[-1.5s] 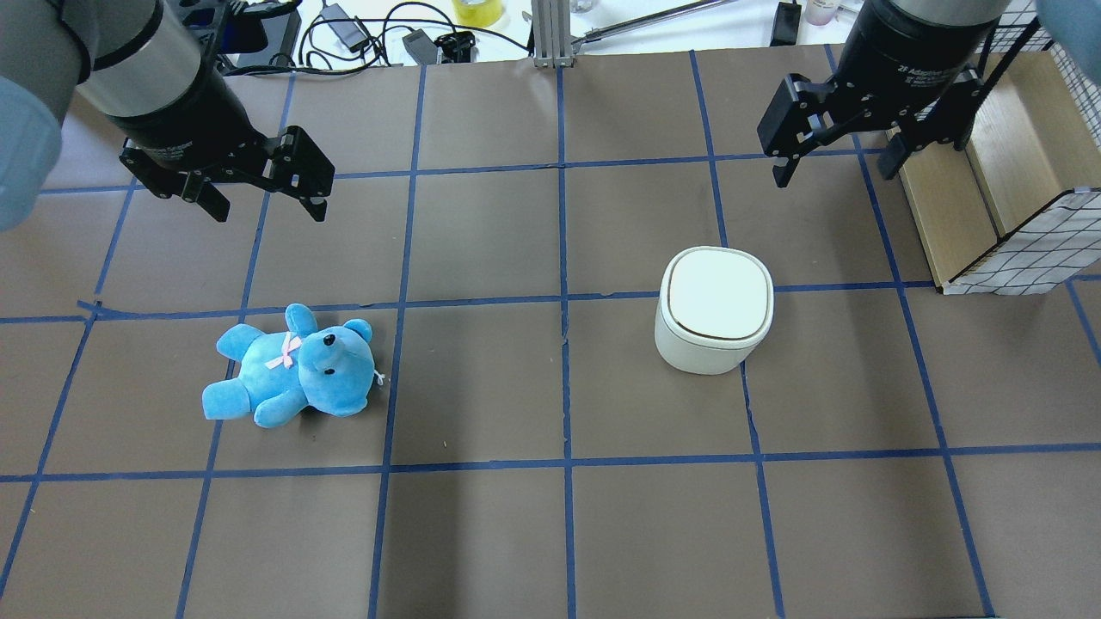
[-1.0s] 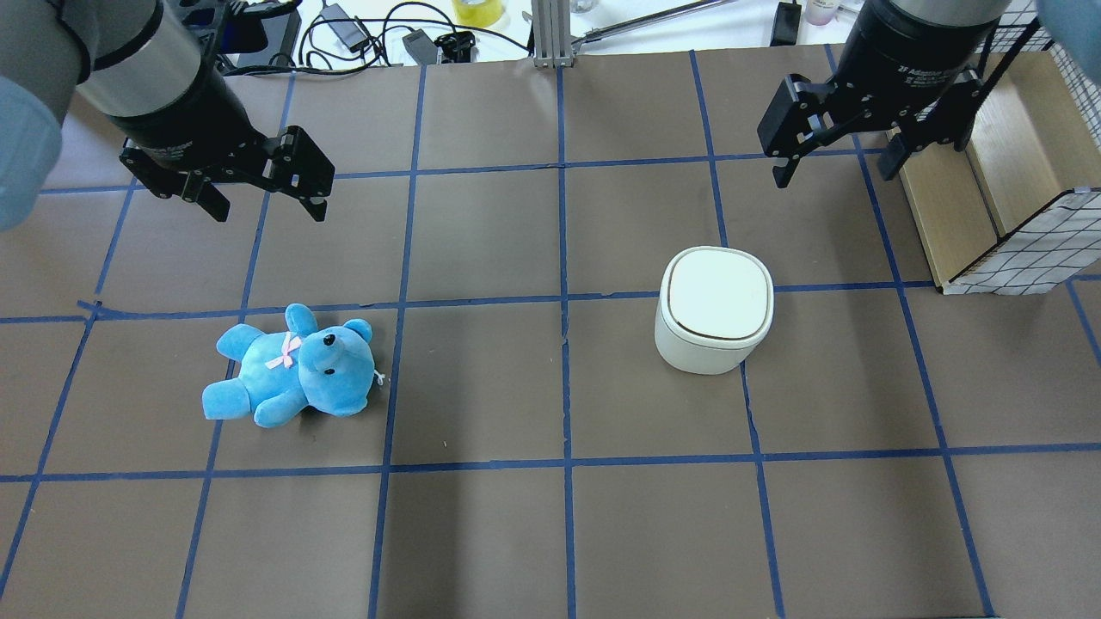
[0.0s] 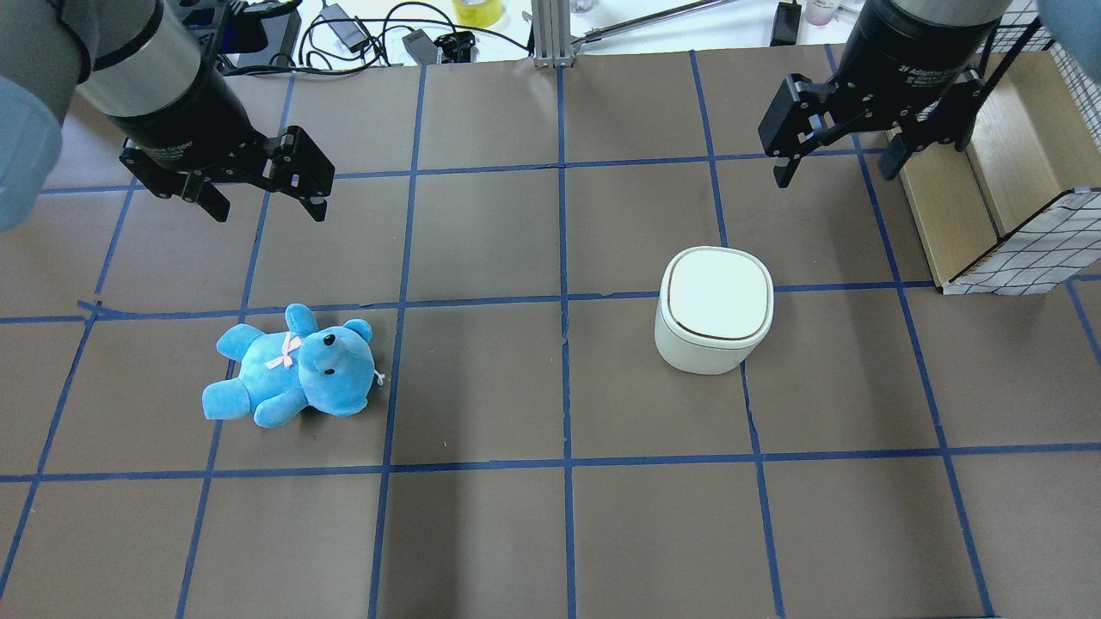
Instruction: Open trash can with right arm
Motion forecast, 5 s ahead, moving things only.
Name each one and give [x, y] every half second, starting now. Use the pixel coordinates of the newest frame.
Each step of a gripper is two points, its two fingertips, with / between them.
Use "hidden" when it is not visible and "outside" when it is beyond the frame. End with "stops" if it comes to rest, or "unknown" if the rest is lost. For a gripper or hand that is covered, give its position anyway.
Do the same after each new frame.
robot's right gripper: [783, 179]/[880, 172] [782, 178]/[879, 171] [782, 177]/[879, 171] [778, 177]/[875, 171] [761, 193]/[787, 193] [742, 190]/[742, 191] [729, 216]/[730, 216] [732, 281]/[732, 281] [732, 291]/[732, 291] stops

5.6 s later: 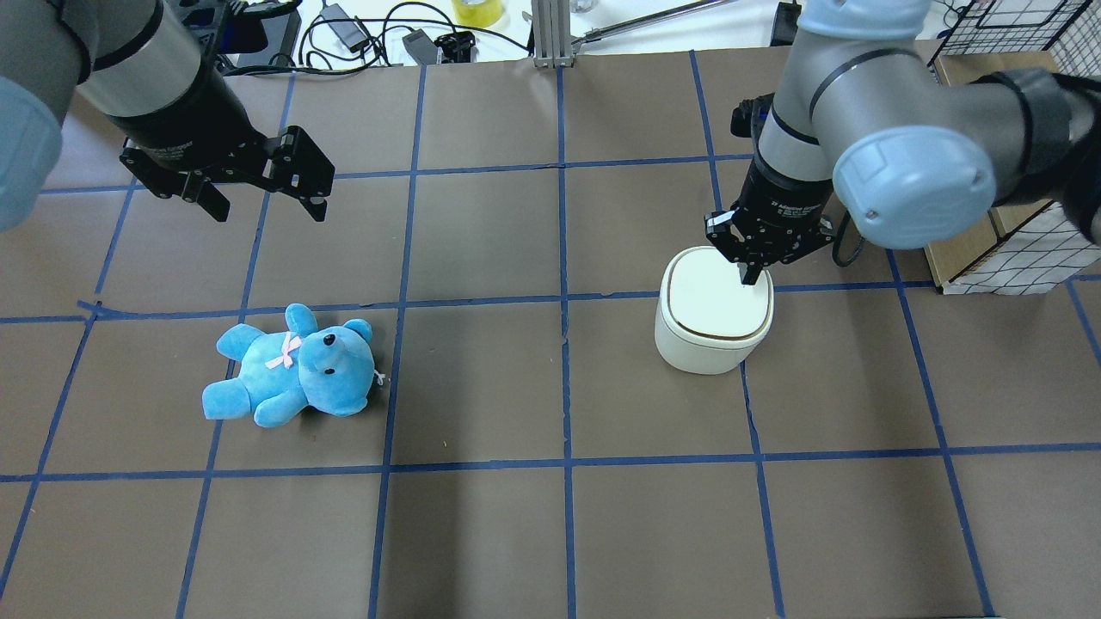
robot's right gripper: [748, 277]/[748, 277] [766, 257]/[766, 257] [781, 241]/[782, 241] [755, 214]/[828, 214] [771, 198]/[860, 187] [791, 184]/[884, 180] [788, 184]/[883, 186] [772, 187]/[868, 190] stops

